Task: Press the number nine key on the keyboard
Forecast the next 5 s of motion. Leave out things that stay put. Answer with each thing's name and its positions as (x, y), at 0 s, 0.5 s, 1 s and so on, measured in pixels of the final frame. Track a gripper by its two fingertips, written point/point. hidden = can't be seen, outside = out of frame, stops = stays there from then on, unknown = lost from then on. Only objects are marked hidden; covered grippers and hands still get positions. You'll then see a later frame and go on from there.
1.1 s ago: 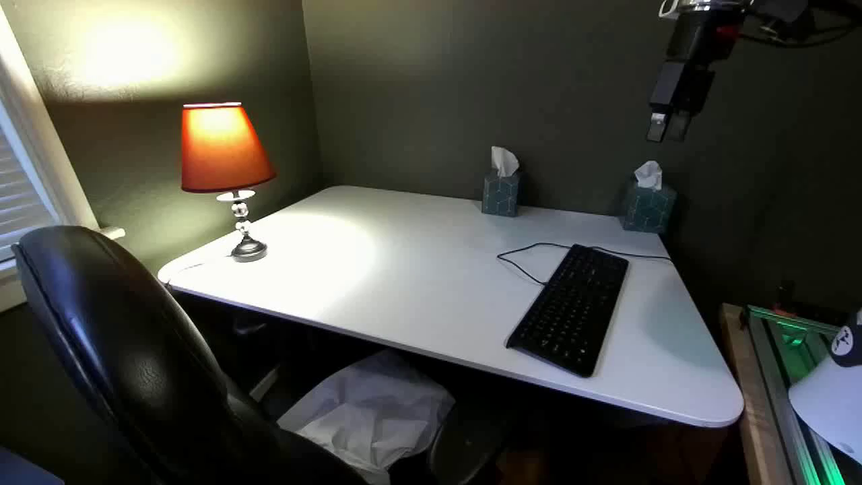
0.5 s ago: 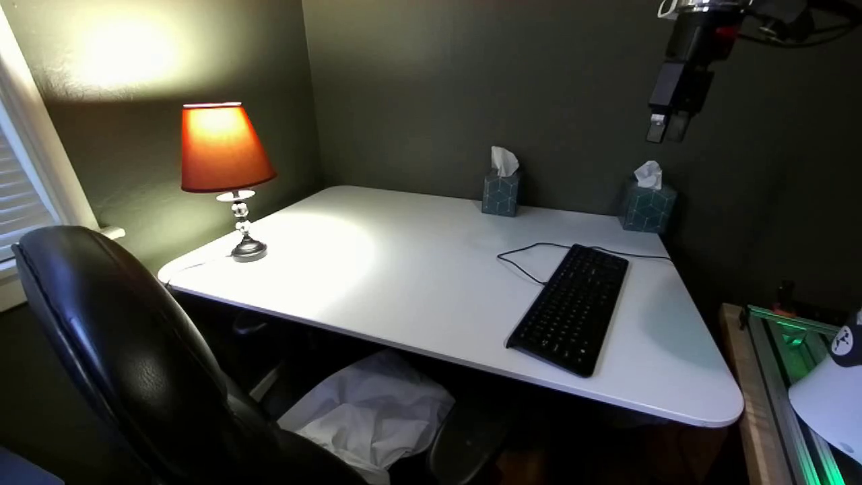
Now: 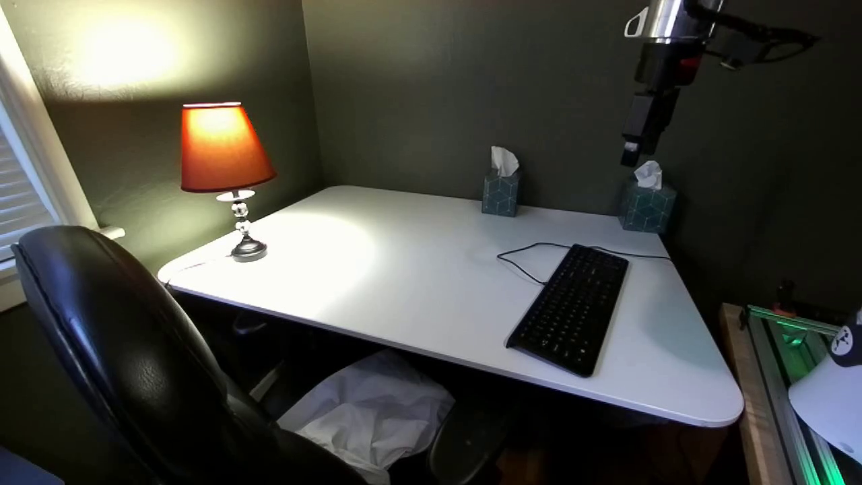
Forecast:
gripper: (645, 155)/(628, 167) (619, 187)/(607, 204) (600, 216)/(591, 235) (581, 232)/(574, 252) (571, 250)/(562, 269) (567, 269)/(560, 284) (566, 286)/(564, 289) (563, 290)/(563, 290) stops

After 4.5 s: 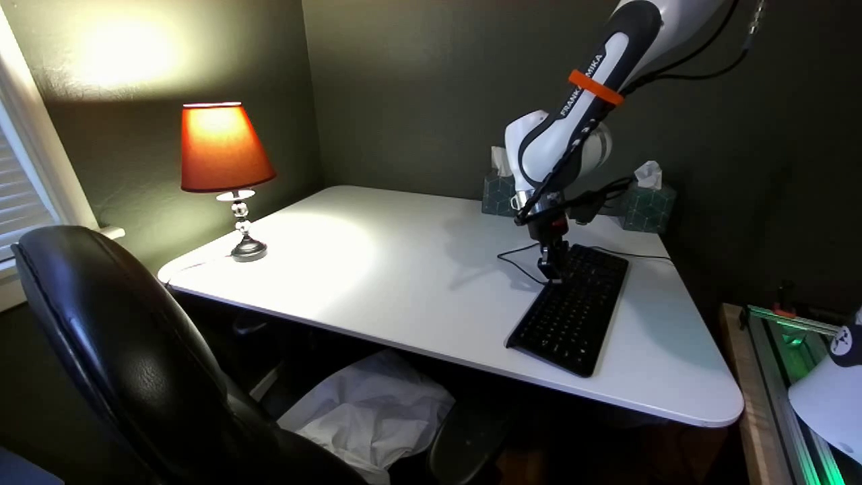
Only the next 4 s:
gripper: (563, 292)/(563, 292) (563, 293)/(563, 293) (563, 293)/(563, 293) (563, 292)/(562, 292) (561, 288)/(561, 289) (562, 281)/(558, 287) (566, 268)/(556, 283) (573, 257)/(562, 274) (584, 245)/(572, 263)

